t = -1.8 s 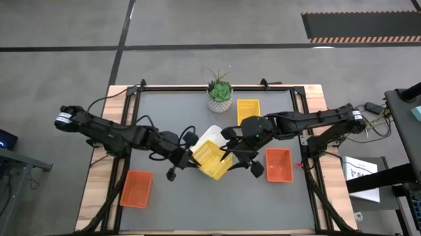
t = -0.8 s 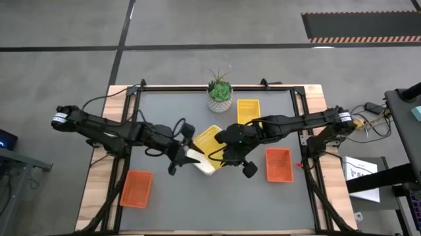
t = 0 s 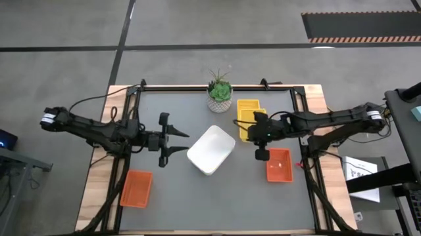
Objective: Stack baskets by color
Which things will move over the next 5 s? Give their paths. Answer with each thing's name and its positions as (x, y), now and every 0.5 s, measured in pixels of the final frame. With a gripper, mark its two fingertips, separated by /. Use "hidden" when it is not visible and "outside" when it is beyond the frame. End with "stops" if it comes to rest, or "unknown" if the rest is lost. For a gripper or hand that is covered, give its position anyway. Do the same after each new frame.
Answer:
yellow plastic basket: (253, 125) (252, 113) (251, 110) (249, 112) stops
orange plastic basket: (136, 189) (136, 189) (136, 189) (136, 189) (136, 189) (136, 189) (136, 189) (136, 189) (138, 188) (157, 173) (168, 171)
robot's left gripper: (189, 136)/(188, 146) (189, 136)/(188, 146) (189, 137)/(188, 146) (189, 135)/(189, 144) (189, 135)/(189, 145) (194, 134)/(194, 144) (178, 160)/(182, 165) (149, 185)/(155, 188) (151, 185)/(153, 186) (167, 181)/(167, 181) (180, 186)/(180, 186)
robot's right gripper: (246, 139)/(246, 139) (244, 127)/(244, 127) (243, 121)/(243, 121) (243, 124)/(243, 122) (244, 122)/(246, 117) (239, 125)/(240, 121) (240, 128)/(240, 125) (239, 128)/(240, 125) (240, 130)/(241, 127) (240, 135)/(241, 130) (239, 141)/(237, 133)

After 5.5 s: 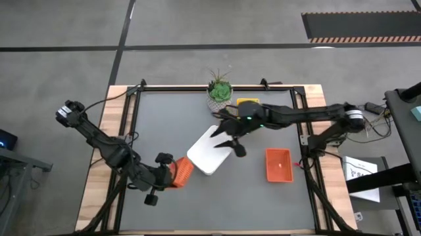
orange plastic basket: (178, 173) (177, 173) (176, 171) (178, 169) (175, 165) (180, 150) (205, 141) (233, 136) (256, 148) (272, 158) (278, 161)
robot's left gripper: (177, 187)/(177, 187) (175, 186)/(175, 186) (173, 185)/(173, 185) (175, 181)/(175, 181) (176, 177)/(173, 183) (173, 157)/(170, 166) (174, 143)/(173, 153) (180, 148)/(179, 157) stops
robot's right gripper: (215, 146)/(212, 137) (189, 154)/(184, 146) (182, 164)/(176, 158) (183, 172)/(177, 167) (182, 172)/(182, 172) (187, 164)/(187, 164) (208, 155)/(208, 155) (236, 153)/(236, 153) (263, 164)/(263, 164) (272, 175)/(272, 175) (279, 178)/(279, 178)

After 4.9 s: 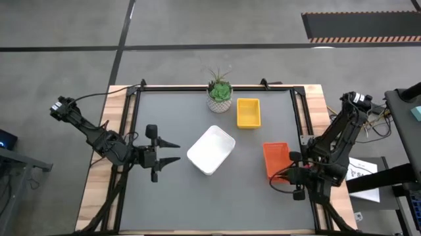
orange plastic basket: (277, 160) (280, 163) (282, 163) (284, 162) (285, 163) stops
robot's left gripper: (180, 147)/(180, 157) (180, 145)/(181, 155) (180, 145)/(181, 155) (180, 144)/(181, 155) (180, 144)/(181, 155) (180, 144)/(181, 155) (180, 144)/(181, 155) (179, 145)/(179, 155) (176, 146)/(176, 156) (167, 140)/(168, 150) (163, 134)/(165, 142)
robot's right gripper: (278, 177)/(278, 177) (281, 181)/(281, 181) (283, 181)/(283, 181) (284, 178)/(284, 178) (285, 179)/(285, 179) (284, 180)/(284, 180) (284, 179)/(284, 179) (279, 174)/(279, 169) (270, 160)/(270, 160) (255, 162)/(255, 162) (254, 146)/(254, 146)

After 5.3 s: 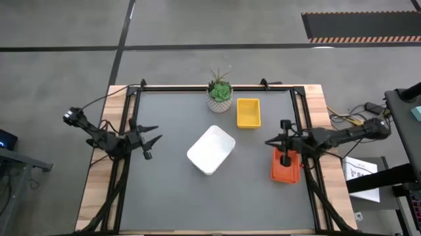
robot's left gripper: (159, 128)/(162, 136) (161, 133)/(163, 139) (164, 133)/(165, 139) (174, 139)/(177, 147) (163, 131)/(165, 139) (157, 124)/(160, 131) stops
robot's right gripper: (264, 143)/(264, 143) (273, 149)/(273, 149) (270, 176)/(270, 176) (269, 176)/(269, 176) (264, 164)/(264, 164) (261, 148)/(261, 148) (261, 143)/(261, 142) stops

